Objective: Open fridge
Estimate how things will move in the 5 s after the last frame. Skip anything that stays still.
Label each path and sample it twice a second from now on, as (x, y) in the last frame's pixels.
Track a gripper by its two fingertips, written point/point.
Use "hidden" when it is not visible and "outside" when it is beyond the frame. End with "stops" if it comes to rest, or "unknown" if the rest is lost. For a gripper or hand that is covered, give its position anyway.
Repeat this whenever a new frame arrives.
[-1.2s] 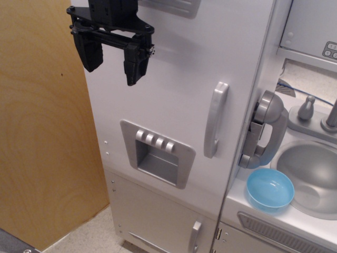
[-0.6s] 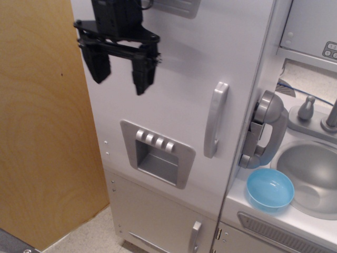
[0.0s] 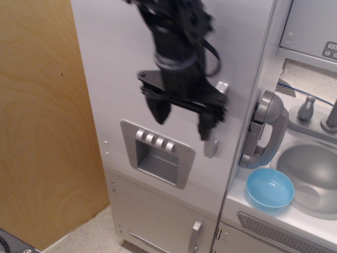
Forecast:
white upper fridge door: (170, 91) (170, 91) (170, 91) (169, 91) (162, 97) (158, 100) (158, 100) (158, 100) (158, 100) (149, 103) (102, 117)
black robot gripper: (161, 123)/(204, 140) (183, 126)/(226, 141) (196, 129)/(229, 138) (202, 132)/(220, 137) (178, 149)/(199, 155) (154, 162)/(189, 183) (200, 187)/(239, 220) (239, 191)/(278, 226) (246, 174)/(286, 205) (222, 160)/(263, 184) (168, 169)/(209, 192)

